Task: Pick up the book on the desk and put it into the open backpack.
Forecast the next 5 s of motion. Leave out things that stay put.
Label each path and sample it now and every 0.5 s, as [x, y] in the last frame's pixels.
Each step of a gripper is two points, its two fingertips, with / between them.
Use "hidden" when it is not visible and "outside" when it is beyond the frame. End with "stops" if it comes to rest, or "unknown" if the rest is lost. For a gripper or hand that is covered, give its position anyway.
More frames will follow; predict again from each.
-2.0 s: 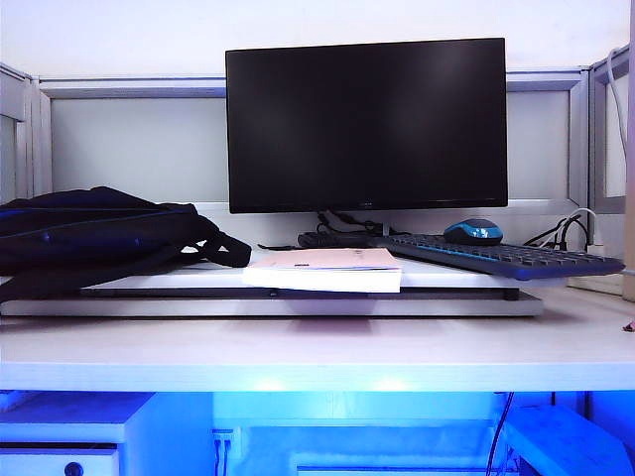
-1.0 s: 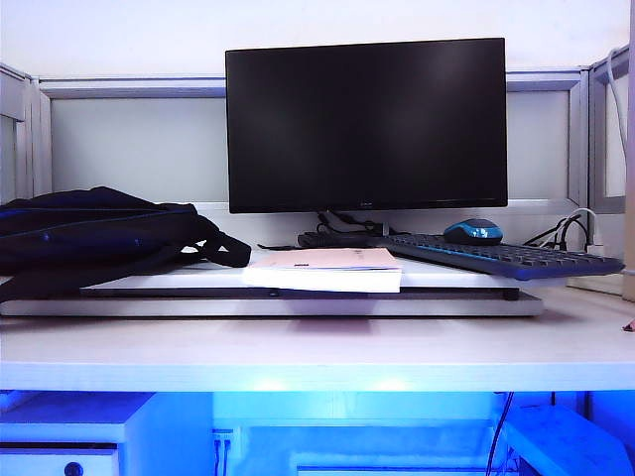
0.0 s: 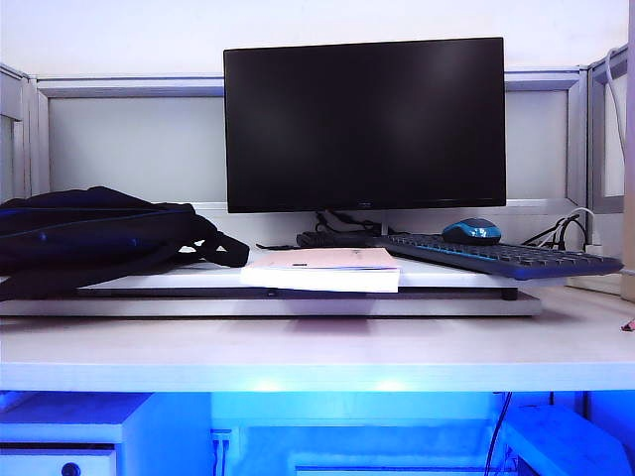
pink paperback book: [322, 269] [322, 269] [322, 269] [322, 269] [322, 269] [322, 269] [322, 268] [317, 263] [316, 257] [310, 229] [301, 169]
robot's left gripper: outside outside outside [46, 61]/outside [55, 105]/[72, 2] [60, 113]/[77, 13] [68, 111]/[85, 14] [67, 111]/[85, 14] [65, 112]/[83, 15] [6, 176]/[34, 93] [16, 176]/[42, 100]
robot's right gripper: outside outside outside/[525, 76] [453, 88]/[483, 178] [425, 173]/[450, 255] [412, 202]/[437, 277] [365, 231]/[387, 303] [373, 261]/[378, 274] [373, 248]/[376, 259] [363, 211]/[365, 222] [354, 141]/[355, 153]

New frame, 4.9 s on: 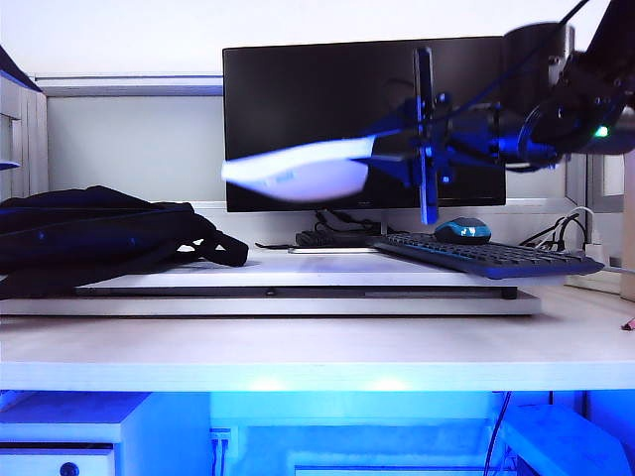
pink paperback book: [302, 170] [293, 164] [270, 124] [241, 114] [223, 111] [232, 157] [220, 156] [163, 170] [147, 190] [147, 192] [143, 195]
black backpack with blue lining: [99, 238] [99, 238] [99, 238] [99, 238] [100, 226] [105, 206] [108, 200] [110, 199] [114, 201] [124, 206] [129, 210]
robot's left gripper: [12, 175]/[38, 98] [16, 219]/[49, 148] [26, 228]/[58, 163] [31, 250]/[64, 187] [57, 184]/[59, 180] [67, 139]/[68, 134] [75, 124]/[75, 119] [78, 122]/[78, 117] [90, 117]/[90, 111] [139, 114]/[139, 108] [170, 111]/[170, 105]
robot's right gripper: [354, 150]/[355, 162] [349, 132]/[350, 144] [326, 86]/[326, 99] [311, 76]/[311, 89] [284, 69]/[284, 82] [277, 101]/[279, 113] [260, 124]/[262, 135] [198, 135]/[200, 146] [190, 170]/[192, 180] [184, 176]/[186, 186] [172, 173]/[174, 183]

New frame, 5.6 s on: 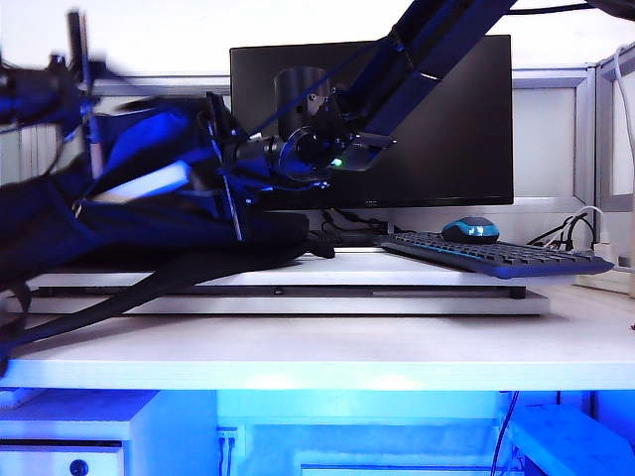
pink paperback book: [139, 198] [129, 219] [127, 243] [127, 249] stops
black backpack with blue lining: [134, 213] [136, 217] [136, 218] [135, 239] stops
robot's left gripper: [178, 111]/[177, 94] [178, 105]/[175, 50] [140, 100]/[137, 46] [141, 72]/[137, 16] [132, 10]/outside outside outside outside outside outside outside
robot's right gripper: [171, 167]/[176, 192] [168, 116]/[177, 182] [196, 33]/[202, 102] [237, 123]/[263, 181] [316, 74]/[354, 119] outside outside outside outside outside outside

